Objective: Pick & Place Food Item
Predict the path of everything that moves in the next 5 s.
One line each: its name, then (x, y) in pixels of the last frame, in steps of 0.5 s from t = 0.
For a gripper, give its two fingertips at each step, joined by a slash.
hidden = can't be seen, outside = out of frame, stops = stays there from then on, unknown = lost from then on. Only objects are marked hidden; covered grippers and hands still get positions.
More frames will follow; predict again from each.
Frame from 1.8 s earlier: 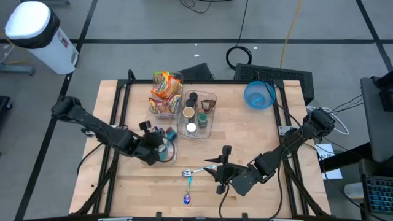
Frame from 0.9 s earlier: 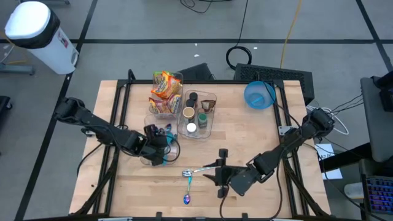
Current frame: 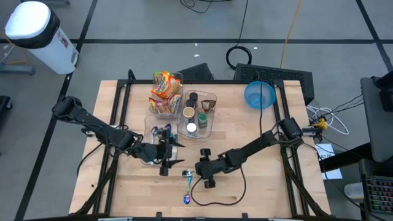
silver spoon: (199, 170) (204, 169) (208, 162) (209, 155) (207, 154) (200, 151) (179, 137) (164, 139) (149, 141) (155, 146) (163, 149)
robot's left gripper: (185, 147)/(184, 160) (185, 146)/(185, 159) (187, 147)/(189, 159) (197, 146)/(200, 157) (197, 148)/(199, 153) (192, 145)/(192, 145) (161, 137)/(162, 137) (163, 161)/(163, 162) (139, 134)/(139, 134) (149, 140)/(149, 140) (161, 141)/(161, 142)
robot's right gripper: (197, 173)/(197, 167) (201, 171)/(201, 169) (206, 162)/(205, 162) (207, 151)/(207, 151) (207, 150)/(207, 150) (204, 158)/(205, 155) (206, 173)/(206, 164) (206, 169)/(207, 161) (204, 168)/(205, 160) stops

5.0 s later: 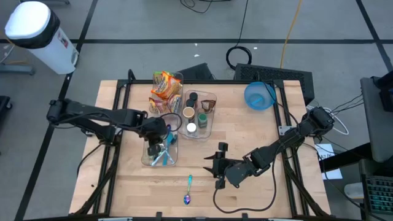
iridescent spoon: (188, 192) (188, 192) (188, 192) (188, 192) (189, 191) (188, 187) (192, 179) (197, 160) (197, 151) stops
robot's left gripper: (161, 141)/(161, 142) (166, 127)/(167, 132) (165, 134)/(167, 144) (169, 146)/(169, 156) (172, 146)/(172, 157) (172, 146)/(172, 157) (172, 146)/(172, 157) (181, 146)/(182, 156) (188, 148)/(188, 158) (190, 154)/(190, 158) (191, 154)/(191, 155)
robot's right gripper: (203, 166)/(204, 159) (203, 166)/(204, 159) (203, 166)/(204, 159) (195, 188)/(193, 181) (191, 193)/(187, 184) (195, 180)/(193, 177) (195, 178)/(195, 177) (200, 158)/(200, 158) (201, 150)/(201, 150) stops

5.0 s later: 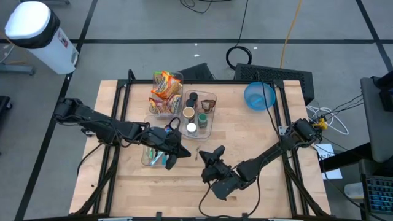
iridescent spoon: (198, 152) (202, 152) (207, 153) (211, 153) (210, 153) (210, 154) (210, 154) (208, 156) (206, 157) (195, 154) (182, 151)
robot's left gripper: (191, 154)/(191, 155) (191, 153)/(191, 158) (188, 155)/(187, 164) (188, 154)/(187, 163) (189, 150)/(189, 160) (189, 150)/(189, 160) (188, 151)/(188, 160) (197, 160)/(197, 169) (201, 161)/(202, 169) (195, 158)/(195, 158) (158, 136)/(158, 136)
robot's right gripper: (200, 151)/(200, 151) (194, 163)/(194, 162) (203, 152)/(206, 143) (218, 145)/(222, 139) (220, 146)/(223, 142) (215, 146)/(218, 142) (217, 148)/(217, 148) (211, 150)/(211, 150) (210, 153)/(210, 153) (211, 155)/(211, 154) (212, 160)/(213, 155)

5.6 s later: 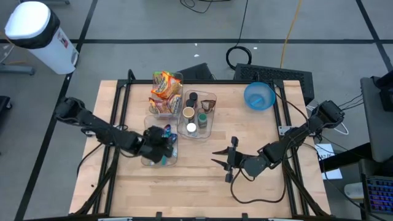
robot's left gripper: (168, 139)/(171, 140) (172, 135)/(176, 144) (162, 143)/(157, 156) (152, 132)/(148, 145) stops
robot's right gripper: (212, 159)/(213, 154) (216, 164)/(216, 158) (231, 163)/(231, 158) (241, 145)/(241, 140) (249, 142)/(248, 137) (255, 149)/(253, 143) (251, 152)/(249, 147) stops

